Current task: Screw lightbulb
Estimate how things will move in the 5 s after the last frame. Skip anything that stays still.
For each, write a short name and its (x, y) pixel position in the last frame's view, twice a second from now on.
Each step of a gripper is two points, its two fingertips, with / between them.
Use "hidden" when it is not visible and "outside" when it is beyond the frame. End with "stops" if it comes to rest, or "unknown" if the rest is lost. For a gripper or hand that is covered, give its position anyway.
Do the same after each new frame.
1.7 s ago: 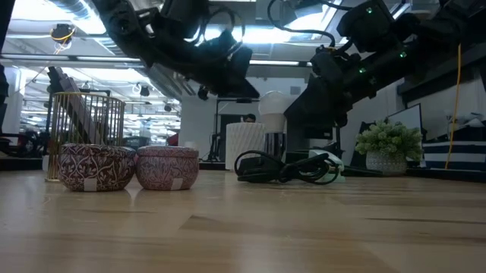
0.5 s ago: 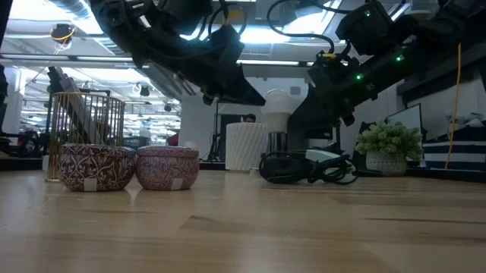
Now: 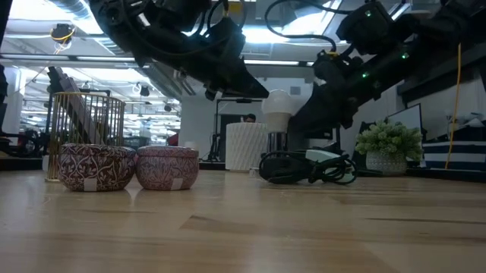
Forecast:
white light bulb: (278, 114) (277, 114) (278, 114) (278, 114) (279, 114) (279, 114) (280, 114) (280, 114) (279, 114) (282, 114) (288, 113)
robot's right gripper: (290, 123)/(296, 130) (289, 120)/(293, 125) (281, 131)/(289, 133) (276, 126)/(285, 129) stops

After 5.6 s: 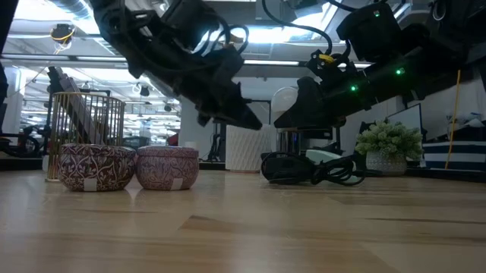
white light bulb: (288, 113) (287, 111) (287, 110) (287, 107) (289, 103) (301, 99) (336, 113) (356, 134) (360, 154) (358, 159) (357, 164)
robot's left gripper: (258, 126)/(258, 126) (275, 137)/(275, 137) (276, 166)/(276, 166) (269, 170)/(269, 170) (246, 170)/(246, 170) (222, 170)/(222, 170) (223, 169)/(223, 169) (224, 168)/(224, 168) (224, 168)/(224, 168) (225, 168)/(225, 168) (232, 162)/(232, 162)
robot's right gripper: (275, 124)/(284, 127) (274, 122)/(283, 125) (273, 121)/(282, 124) (275, 119)/(283, 122) (277, 117)/(285, 118) (288, 112)/(297, 112) (327, 122)/(333, 119) (352, 154)/(357, 149) (358, 172)/(362, 164) stops

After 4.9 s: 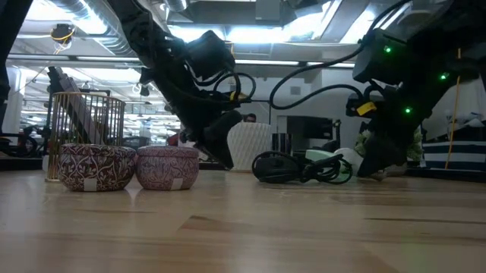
robot's left gripper: (229, 165)/(229, 165) (231, 110)/(231, 110) (192, 15)/(192, 15) outside (138, 53)/(138, 53) (143, 104)/(143, 104) (138, 107)/(138, 107) (137, 109)/(137, 109) (137, 110)/(137, 110) (130, 120)/(130, 120) (133, 80)/(133, 80)
robot's right gripper: (358, 175)/(363, 164) (367, 139)/(367, 128) (331, 68)/(336, 64) (301, 24)/(305, 25) outside/(368, 2) (395, 36)/(396, 48) (378, 85)/(379, 95) (382, 117)/(382, 124) (381, 116)/(382, 124) (381, 115)/(382, 123) (383, 83)/(382, 97)

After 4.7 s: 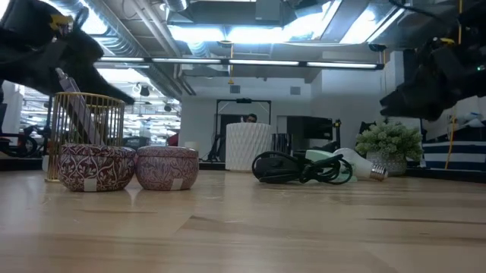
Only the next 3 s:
robot's left gripper: (133, 105)/(133, 105) (132, 69)/(132, 69) stops
robot's right gripper: (381, 107)/(381, 117) (383, 82)/(382, 96) stops

